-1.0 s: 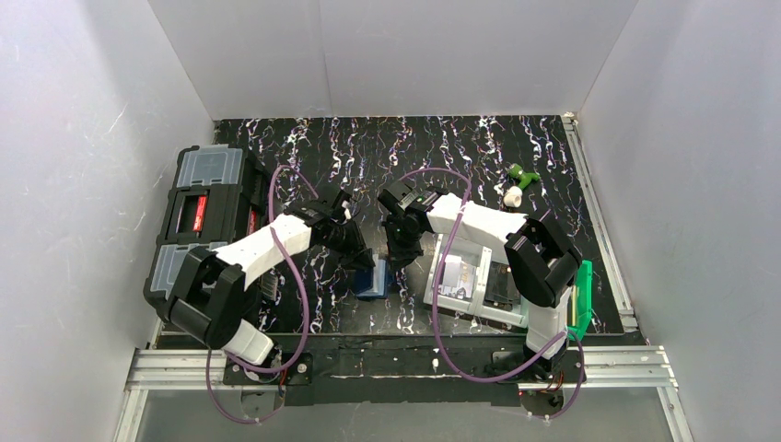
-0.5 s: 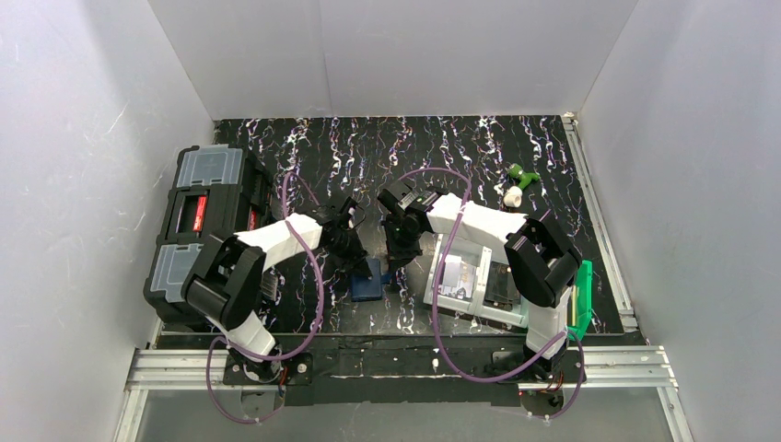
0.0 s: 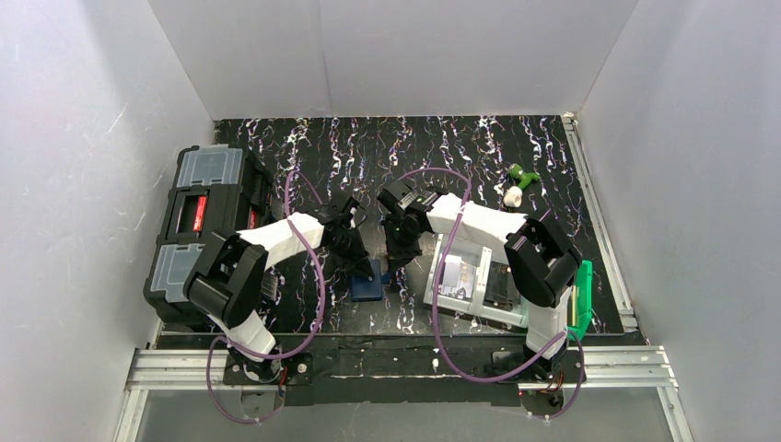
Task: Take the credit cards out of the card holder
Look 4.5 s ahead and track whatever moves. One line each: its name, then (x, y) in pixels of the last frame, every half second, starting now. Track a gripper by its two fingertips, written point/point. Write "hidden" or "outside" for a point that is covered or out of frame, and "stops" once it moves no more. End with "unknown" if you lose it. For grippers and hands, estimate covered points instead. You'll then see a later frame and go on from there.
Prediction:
left gripper: (367, 278)/(372, 275) (358, 274)/(362, 271) (358, 274)/(362, 271) (358, 274)/(362, 271) (353, 271)/(358, 269) (343, 261)/(349, 258) (340, 260)/(348, 256) (341, 253)/(349, 239) (347, 239)/(348, 201) (359, 223)/(348, 176)
right gripper: (390, 276)/(397, 276) (388, 277)/(394, 277) (380, 276)/(386, 276) (372, 275)/(378, 275) (369, 275)/(375, 275) (367, 276)/(375, 276) (361, 276)/(370, 276) (359, 258)/(365, 245) (360, 228)/(365, 183) (372, 211)/(390, 159)

